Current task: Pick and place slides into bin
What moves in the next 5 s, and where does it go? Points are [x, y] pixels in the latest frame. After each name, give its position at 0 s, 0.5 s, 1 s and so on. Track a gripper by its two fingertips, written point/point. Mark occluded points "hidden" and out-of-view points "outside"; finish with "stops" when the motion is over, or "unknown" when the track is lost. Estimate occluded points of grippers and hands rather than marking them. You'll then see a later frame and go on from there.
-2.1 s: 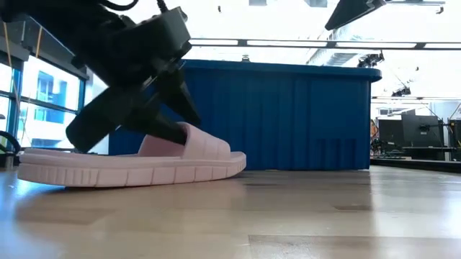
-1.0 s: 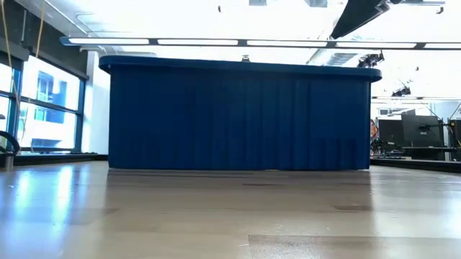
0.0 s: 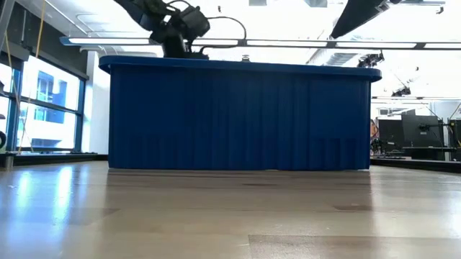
robot's left gripper: [183, 88]/[183, 89] [169, 106]/[169, 107] [168, 112]/[167, 117] [175, 75]/[171, 82] [176, 3]/[169, 6] outside outside outside outside outside outside
robot's right gripper: [333, 38]/[339, 36] [332, 40]/[338, 41] [330, 41]/[337, 43] [334, 51]/[340, 51] [338, 53]/[343, 54] [339, 49]/[344, 52] [326, 44]/[332, 48] [311, 47]/[320, 52] [315, 73]/[323, 77] stops

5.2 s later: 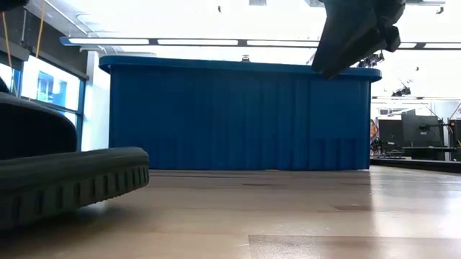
black slide sandal: [49, 165] [98, 73] hidden [267, 2] [283, 34] hidden hidden hidden hidden hidden hidden
robot's left gripper: [10, 81]/outside [76, 34]/[73, 37] outside outside [287, 25]/[287, 25] [282, 74]/[282, 74] [297, 94]/[296, 96] [299, 78]/[297, 86] outside outside outside
robot's right gripper: [316, 71]/[323, 78] [324, 62]/[330, 72] [348, 26]/[353, 46] [390, 17]/[388, 42] [385, 66]/[386, 83] [429, 119]/[436, 136] [437, 105]/[437, 126] [410, 100]/[414, 121] outside/[424, 14] outside outside

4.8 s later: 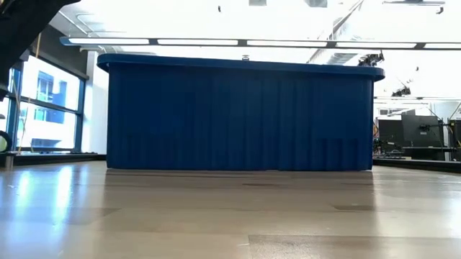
black slide sandal: hidden hidden hidden hidden hidden hidden [223, 38] hidden hidden hidden [191, 37]
robot's right gripper: outside outside outside outside outside outside [224, 36]/[224, 36] [191, 78]/[191, 78] [186, 104]/[186, 100] [175, 96]/[178, 88] [186, 6]/[192, 0]

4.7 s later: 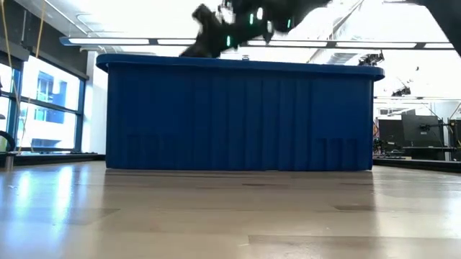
black slide sandal: [198, 66] [186, 17] hidden hidden hidden hidden hidden hidden hidden hidden hidden
robot's left gripper: outside outside outside outside outside outside outside outside outside outside [86, 6]/outside
robot's right gripper: [173, 62]/[178, 53] [199, 4]/outside [198, 74]/[206, 71] [179, 54]/[188, 55] outside outside outside outside/[365, 21] outside/[370, 25] [380, 24]/[362, 45] [380, 42]/[362, 60]

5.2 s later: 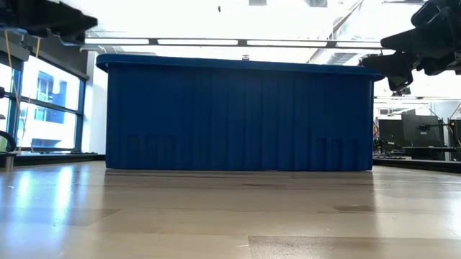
robot's left gripper: [96, 16]/[82, 10] [100, 24]/[83, 19] [108, 44]/[94, 40] stops

